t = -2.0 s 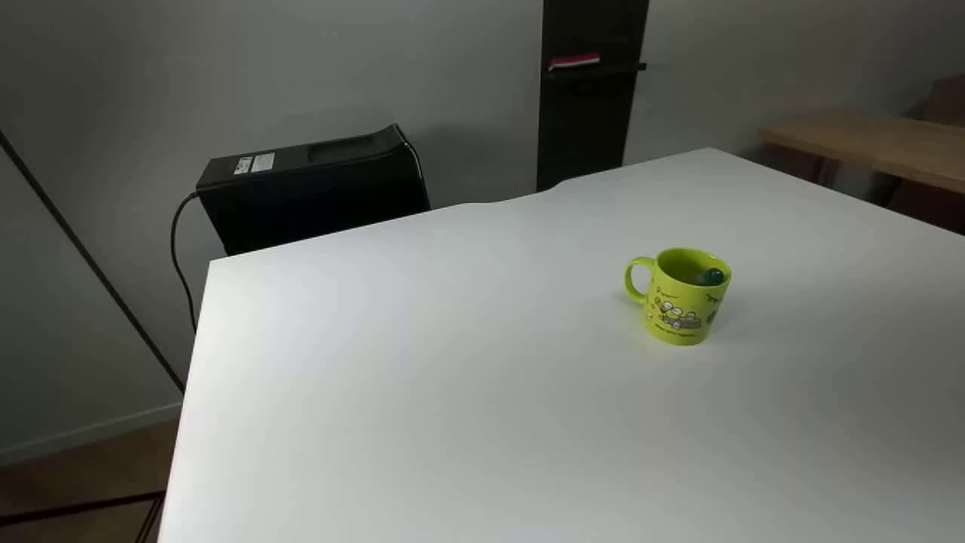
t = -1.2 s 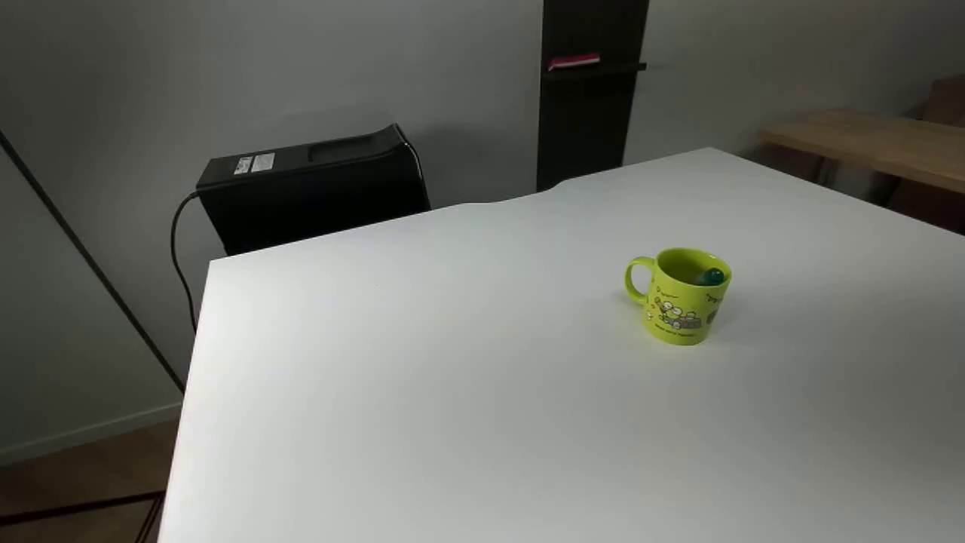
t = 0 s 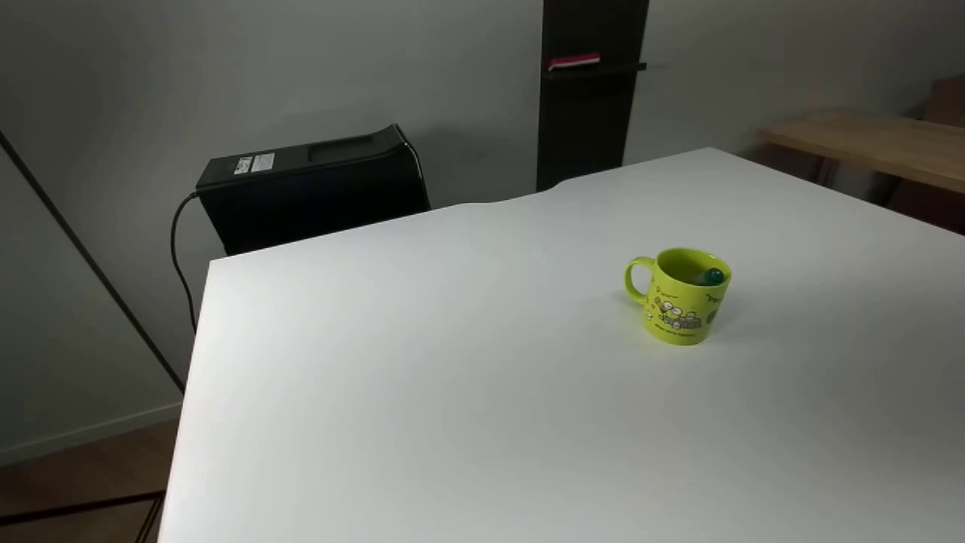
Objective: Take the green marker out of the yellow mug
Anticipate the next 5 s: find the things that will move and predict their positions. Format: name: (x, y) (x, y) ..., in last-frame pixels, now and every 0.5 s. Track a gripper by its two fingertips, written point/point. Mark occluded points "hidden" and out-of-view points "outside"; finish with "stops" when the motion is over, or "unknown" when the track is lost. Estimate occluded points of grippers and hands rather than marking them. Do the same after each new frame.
gripper: outside outside (945, 88)/(928, 115) (862, 137)/(846, 170) (819, 172)/(805, 209) (810, 181)/(796, 217) (811, 183)/(797, 220) (804, 199)/(794, 241) (774, 211)/(760, 255) (750, 228)/(733, 275) (745, 231)/(724, 280)

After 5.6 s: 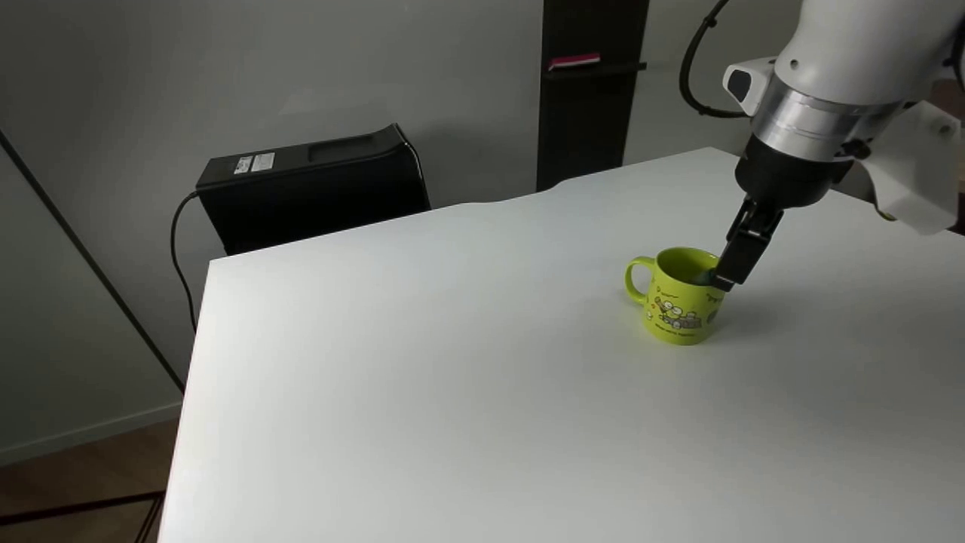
green marker: (694, 291) (694, 291) (694, 291) (693, 287) (693, 279) (699, 263) (714, 239) (729, 215) (732, 203) (728, 199) (712, 238)
yellow mug: (683, 296) (683, 296) (682, 295) (681, 292) (679, 284) (679, 279) (679, 275) stops
gripper: (740, 235)/(719, 284) (738, 236)/(716, 285) (736, 235)/(715, 285) (729, 242)/(713, 281) (721, 256)/(715, 270) (723, 253)/(718, 265) (739, 216)/(732, 228) (768, 188)/(760, 196) (795, 147)/(788, 153) (777, 155)/(772, 160) (757, 205)/(754, 212)

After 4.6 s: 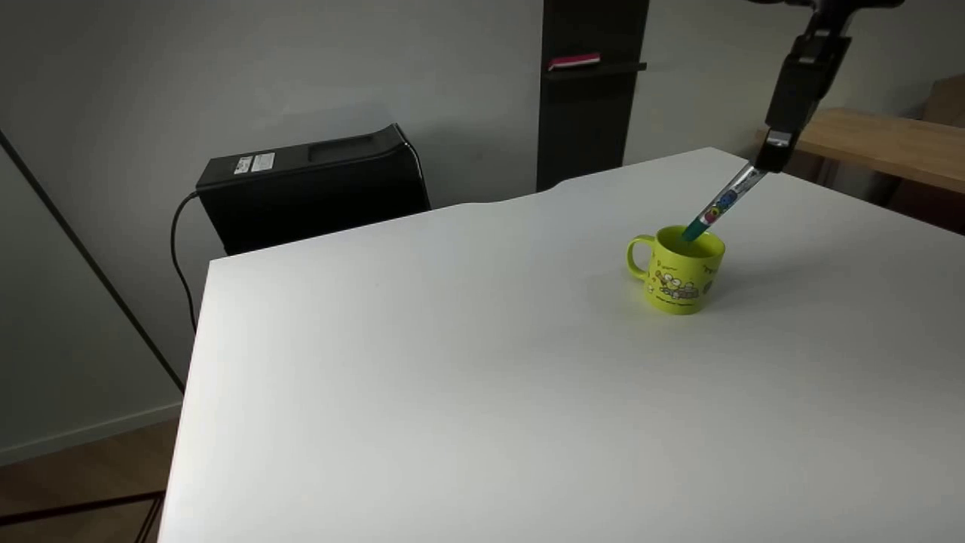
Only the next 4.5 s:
green marker: (727, 198) (708, 249) (692, 294) (686, 311) (696, 341) (699, 379) (706, 387) (712, 392) (710, 397) (707, 403)
gripper: (771, 163)/(767, 168) (754, 216)/(751, 225) (736, 276)/(734, 288) (733, 280)/(730, 294) (745, 333)/(743, 348) (755, 380)/(754, 396) (775, 391)/(772, 414) (784, 343)/(775, 389) (797, 277)/(768, 317) (807, 251)/(754, 280)

